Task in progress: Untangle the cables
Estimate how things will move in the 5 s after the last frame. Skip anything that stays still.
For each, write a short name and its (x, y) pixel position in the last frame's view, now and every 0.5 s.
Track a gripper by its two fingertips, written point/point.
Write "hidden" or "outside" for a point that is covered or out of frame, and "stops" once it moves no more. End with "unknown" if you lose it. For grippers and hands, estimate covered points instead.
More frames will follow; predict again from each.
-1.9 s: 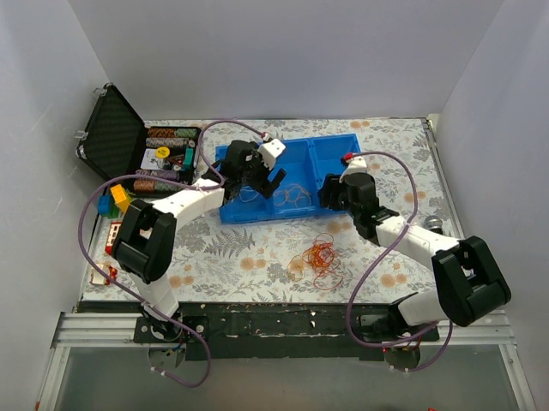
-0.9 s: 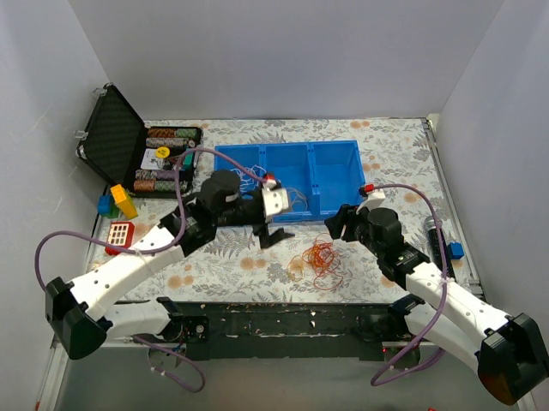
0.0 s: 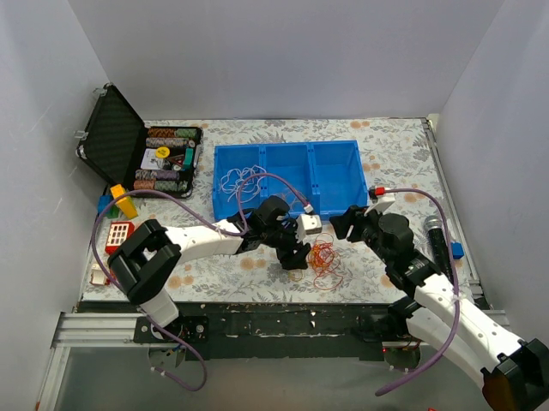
yellow-orange cable: (307, 264) (304, 256) (298, 247) (297, 245) (298, 244) (310, 232) (325, 178) (291, 161) (292, 182) (288, 187) (287, 188)
red cable: (321, 252) (317, 250) (308, 245) stops
red cable: (321, 257) (317, 254) (308, 249) stops
red cable: (326, 271) (322, 270) (309, 266) stops
robot's left gripper: (304, 252)/(308, 267) (305, 251)/(305, 252) (302, 236)/(302, 237) (301, 234)/(301, 235) (303, 233)/(303, 235) (312, 225)/(312, 227) (323, 170)/(324, 172) (295, 143)/(296, 144) (295, 161)/(296, 162) (286, 155)/(305, 174) (298, 231)/(296, 251)
robot's right gripper: (331, 217)/(346, 214) (327, 223)/(343, 218) (317, 234)/(332, 224) (302, 247)/(315, 234) (298, 230)/(311, 219) (298, 232)/(308, 225) (300, 249)/(308, 243) (309, 251)/(315, 247) (316, 248)/(322, 245) (318, 245)/(327, 241) (322, 244)/(331, 241)

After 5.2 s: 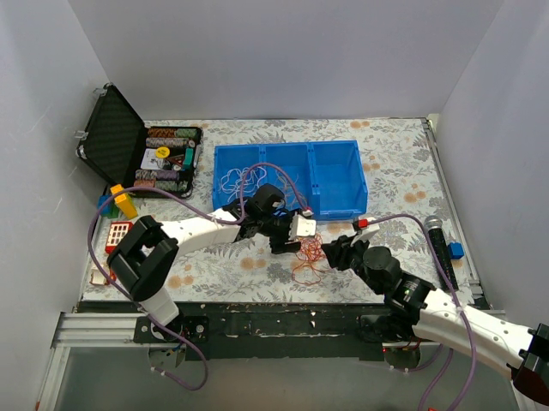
red cable: (308, 245) (307, 245) (306, 243) (310, 233) (313, 222) (306, 226) (317, 209) (325, 190) (335, 175) (342, 182) (334, 195)
red cable: (308, 251) (307, 251) (306, 249) (308, 242) (308, 235) (300, 240) (301, 230) (297, 233) (292, 241) (289, 246) (289, 246)
red cable: (309, 268) (309, 268) (309, 268) (312, 262) (318, 261) (317, 280) stops
robot's left gripper: (300, 234)/(298, 251) (305, 224)/(304, 240) (302, 224)/(301, 230) (308, 225)/(308, 226) (311, 216)/(311, 217) (311, 219)/(310, 221) (318, 195)/(318, 197) (325, 173)/(325, 175) (325, 148)/(326, 150) (345, 147)/(346, 149) (339, 159)/(347, 176)
robot's right gripper: (322, 244)/(331, 241) (322, 245)/(330, 242) (323, 244)/(330, 241) (320, 244)/(332, 239) (309, 220)/(327, 211) (306, 216)/(322, 206) (312, 227)/(324, 220) (317, 229)/(318, 228) (321, 237)/(321, 237) (336, 229)/(342, 227) (352, 221)/(356, 221)

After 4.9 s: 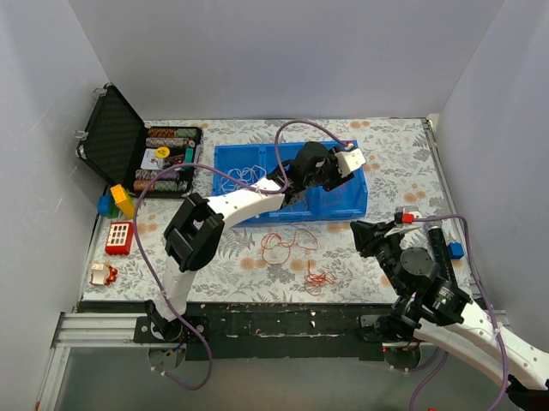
red cable: (289, 246) (289, 246) (289, 246) (289, 246) (295, 238) (340, 190) (365, 147) (361, 136) (349, 162) (337, 186) (336, 186)
robot's left gripper: (340, 164)/(345, 176) (316, 159)/(326, 191) (280, 224)/(279, 250) (281, 237)/(278, 256) (297, 226)/(297, 227) (345, 156)/(345, 157) (370, 112)/(371, 113) (367, 104)/(368, 106) (348, 132)/(349, 135) (329, 149)/(337, 175) (316, 118)/(330, 148)
robot's right gripper: (352, 222)/(356, 221) (348, 222)/(355, 221) (345, 224)/(352, 222) (345, 224)/(351, 223) (347, 224)/(354, 223) (354, 224)/(359, 224) (353, 224)/(358, 223) (354, 223)/(358, 222) (355, 223)/(359, 223) (352, 225)/(358, 225) (318, 247)/(337, 238)

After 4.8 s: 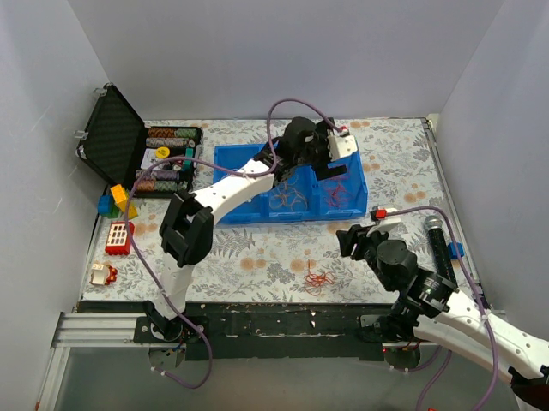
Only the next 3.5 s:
red cable: (318, 280) (318, 280) (317, 277) (339, 192) (339, 186) (338, 178) (334, 180) (333, 193)
robot's left gripper: (330, 136)/(339, 166) (246, 114)/(272, 137) (232, 151)/(259, 168) (225, 147)/(253, 162) (224, 145)/(253, 160) (224, 137)/(254, 151) (224, 135)/(254, 148) (216, 137)/(248, 146)
robot's right gripper: (337, 231)/(353, 228) (301, 281)/(317, 266) (307, 272)/(307, 272) (336, 168)/(336, 168) (342, 165)/(342, 165) (329, 152)/(329, 152) (327, 155)/(327, 155) (320, 167)/(343, 164)

